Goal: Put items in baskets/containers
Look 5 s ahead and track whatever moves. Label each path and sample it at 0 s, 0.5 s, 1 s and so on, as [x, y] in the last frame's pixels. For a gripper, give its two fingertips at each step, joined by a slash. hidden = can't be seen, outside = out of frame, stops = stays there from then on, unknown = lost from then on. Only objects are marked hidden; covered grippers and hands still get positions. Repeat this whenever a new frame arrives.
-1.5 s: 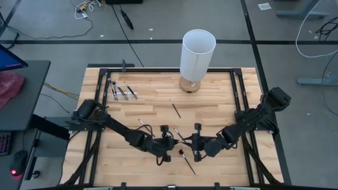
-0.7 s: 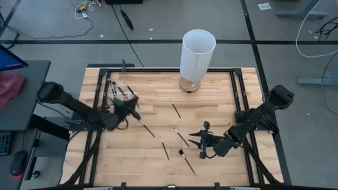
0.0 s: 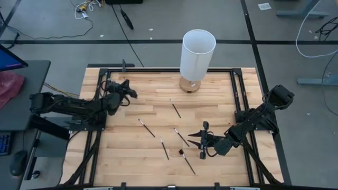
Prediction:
thin black makeup brush: [175, 109] [175, 109] [175, 109] [175, 109] [175, 109] [175, 109] [176, 108] [178, 108] [182, 119] [186, 130] [184, 137]
robot's left gripper: [128, 80]/[129, 80] [129, 82]/[130, 82] [131, 83]/[131, 83] [130, 82]/[134, 83] [151, 87]/[153, 88] [157, 118]/[157, 119] [156, 121]/[157, 122] [157, 121]/[157, 122] [157, 122]/[158, 122] [160, 124]/[161, 125] [169, 137]/[169, 139]
robot's right gripper: [187, 140]/[188, 135] [187, 140]/[188, 135] [187, 140]/[188, 135] [187, 140]/[188, 135] [187, 138]/[188, 133] [177, 120]/[180, 114] [171, 107]/[175, 103] [176, 111]/[176, 110] [180, 121]/[180, 121] [183, 130]/[183, 130] [180, 138]/[180, 138]

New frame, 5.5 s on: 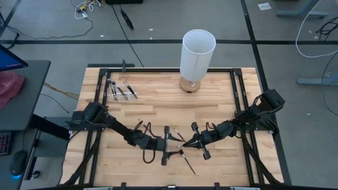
thin black makeup brush: [187, 144] [187, 146] [174, 137] [161, 129] hidden hidden [117, 91] stops
robot's left gripper: [184, 142]/[183, 152] [185, 148]/[185, 153] [184, 149]/[184, 150] [172, 134]/[172, 134] [138, 104]/[138, 105] [116, 84]/[116, 84] [118, 83]/[118, 83] [119, 86]/[120, 86] [119, 87]/[120, 87] [117, 87]/[121, 87] [119, 79]/[123, 80]
robot's right gripper: [184, 146]/[184, 146] [185, 148]/[185, 148] [184, 148]/[183, 146] [184, 144]/[183, 138] stops

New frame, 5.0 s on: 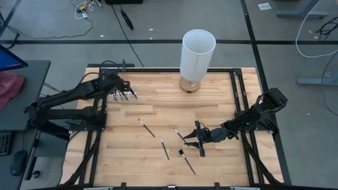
robot's left gripper: [119, 79]/[123, 80] [147, 104]/[149, 105] [161, 145]/[161, 146] [161, 134]/[163, 137] [147, 125]/[151, 127] [140, 125]/[148, 126] [139, 124]/[144, 125] [142, 128]/[143, 129] [142, 130]/[145, 131] [142, 128]/[145, 129] [143, 132]/[143, 132]

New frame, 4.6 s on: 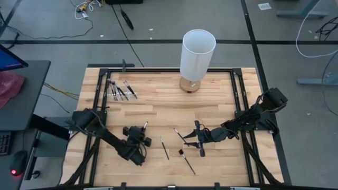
slim black and silver makeup brush: [142, 131] [144, 134] [147, 137] [154, 137] [163, 135] [167, 135] [168, 134] [170, 134] [172, 135] [174, 135] [175, 135]
robot's left gripper: [142, 128]/[144, 129] [143, 132]/[144, 133] [148, 136]/[149, 136] [151, 135]/[152, 135] [165, 135]/[165, 136] [171, 133]/[171, 133] [171, 133]/[171, 134] [171, 133]/[172, 135] [174, 129]/[177, 137] [176, 133]/[177, 139] [178, 134]/[178, 136]
robot's right gripper: [184, 144]/[183, 139] [184, 144]/[183, 139] [184, 144]/[183, 139] [184, 144]/[183, 139] [178, 140]/[177, 133] [174, 132]/[175, 126] [171, 135]/[170, 131] [171, 133]/[171, 133] [176, 135]/[176, 135] stops

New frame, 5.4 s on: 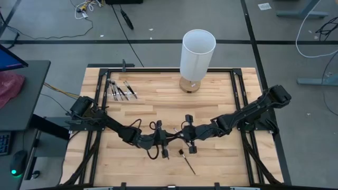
slim black and silver makeup brush: [175, 135] [163, 124] [150, 113] [128, 91] [119, 84] [125, 82] [126, 82] [128, 85] [129, 87] [130, 89] [130, 90]
robot's left gripper: [178, 135]/[178, 136] [169, 127]/[169, 128] [151, 112]/[151, 112] [129, 89]/[129, 89] [120, 80]/[120, 80] [126, 79]/[126, 79] [126, 80]/[127, 80] [128, 82]/[129, 82] [129, 85]/[130, 85] [128, 84]/[130, 84] [134, 77]/[138, 79]
robot's right gripper: [176, 137]/[175, 135] [190, 139]/[190, 134] [193, 140]/[193, 135] [193, 139]/[193, 135] [193, 139]/[193, 135] [191, 136]/[191, 132] [191, 137]/[191, 133] [191, 137]/[191, 133] [191, 137]/[191, 133] [191, 137]/[191, 133] [194, 147]/[192, 142]

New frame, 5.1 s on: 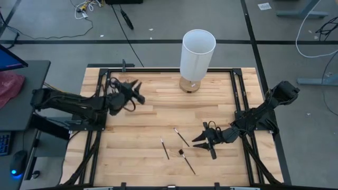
wide-headed black makeup brush: [187, 162] [187, 162] [187, 162] [188, 159] [189, 157] [187, 155] [186, 153] [186, 153] [186, 152] [188, 152] [190, 153]
robot's left gripper: [138, 79]/[141, 81] [153, 111]/[154, 113] [159, 135]/[160, 137] [159, 142]/[160, 144] [159, 139]/[159, 141] [160, 134]/[161, 136] [160, 133]/[161, 135] [161, 133]/[161, 135] [161, 134]/[161, 135] [162, 138]/[163, 139] [165, 152]/[165, 154]
robot's right gripper: [193, 146]/[192, 142] [185, 155]/[185, 148] [184, 163]/[186, 156] [186, 160]/[187, 156] [183, 152]/[184, 150] [180, 148]/[181, 145] [181, 150]/[182, 146] [183, 153]/[184, 149] [183, 149]/[183, 149] [184, 151]/[184, 151] [183, 157]/[183, 157]

